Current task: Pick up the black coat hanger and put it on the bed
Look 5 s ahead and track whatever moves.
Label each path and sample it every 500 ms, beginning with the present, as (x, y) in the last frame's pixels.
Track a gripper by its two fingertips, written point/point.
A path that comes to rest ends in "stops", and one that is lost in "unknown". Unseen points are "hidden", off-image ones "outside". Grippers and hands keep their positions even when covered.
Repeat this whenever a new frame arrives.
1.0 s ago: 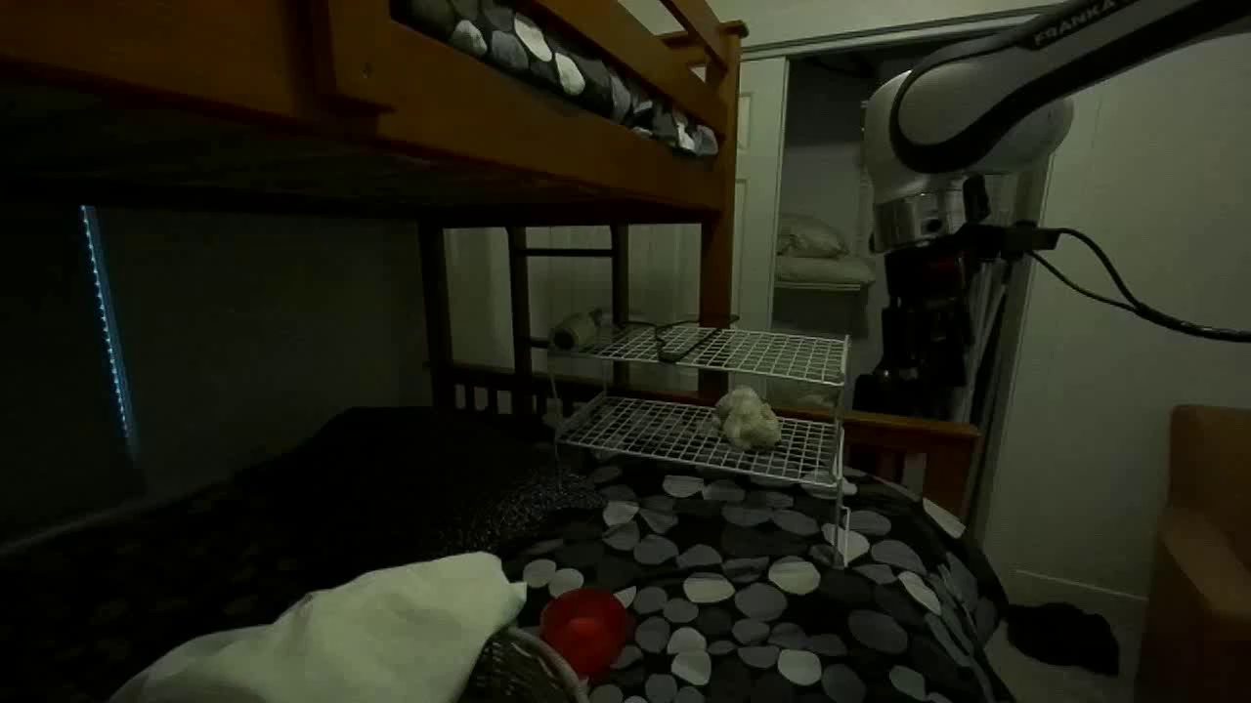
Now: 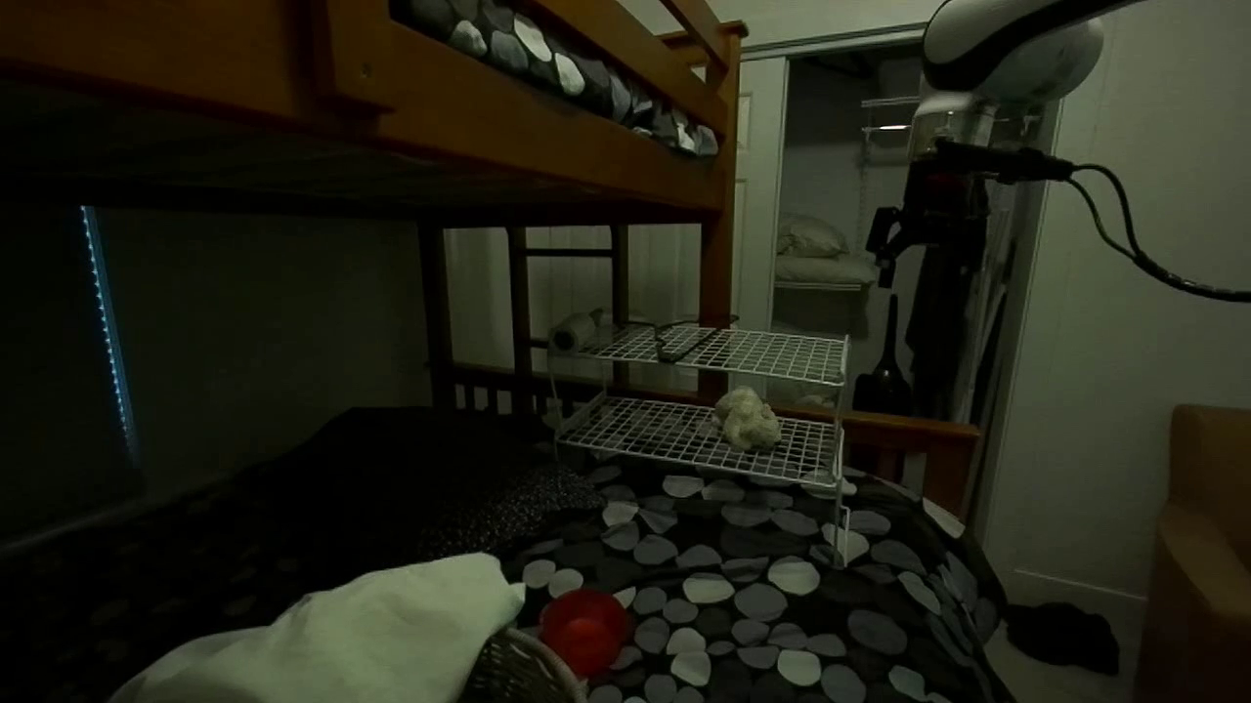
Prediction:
gripper: (947, 294)/(889, 291) (943, 299)/(881, 294) (879, 299)/(828, 282) (844, 266)/(803, 245) (815, 274)/(777, 250) (744, 319)/(709, 293) (736, 322)/(697, 302) (725, 334)/(695, 323) (705, 337)/(683, 333) (705, 344)/(685, 344) (695, 347)/(690, 347)

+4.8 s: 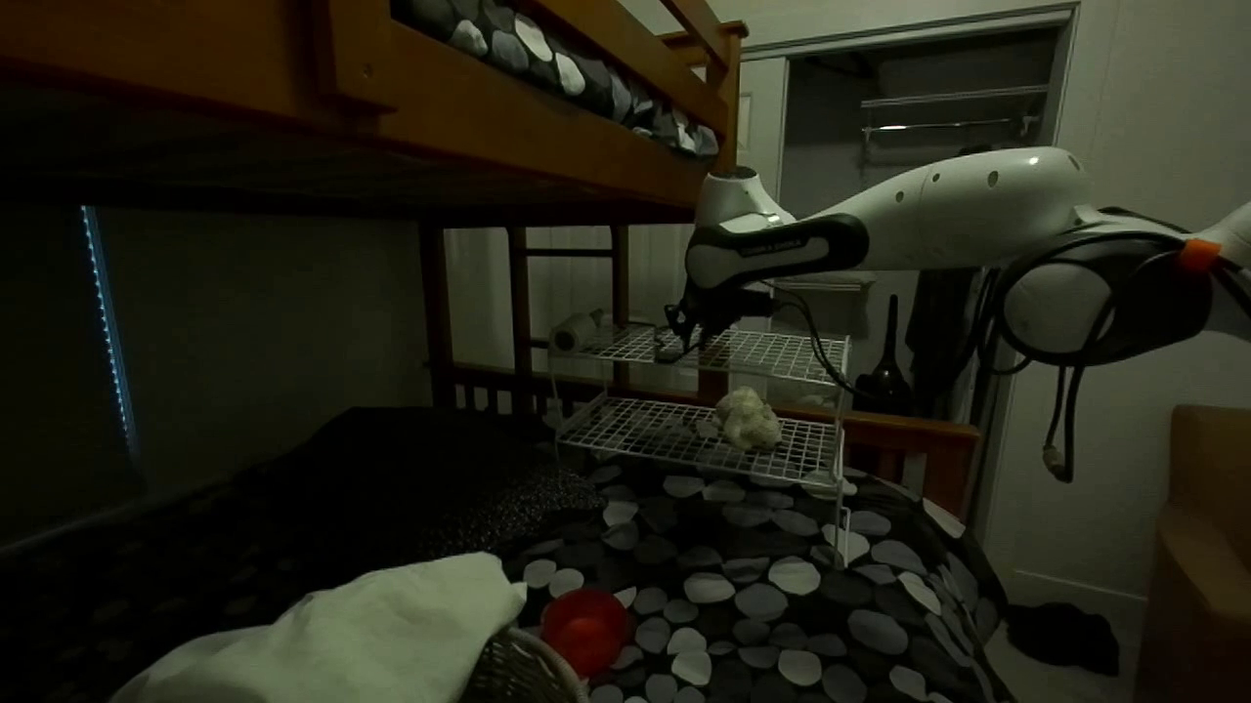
black coat hanger: (680, 336) (669, 309) (658, 283) (646, 263) (633, 272) (622, 274) (627, 283) (635, 330) (642, 382) (660, 431) (692, 490)
gripper: (701, 348)/(687, 348) (696, 344)/(692, 345) (702, 309)/(698, 309) (682, 277)/(678, 275) (678, 285)/(674, 284) (680, 285)/(677, 284) (690, 273)/(687, 273) (683, 328)/(680, 328) (694, 392)/(691, 392) (713, 414)/(711, 415) (738, 470)/(736, 472)

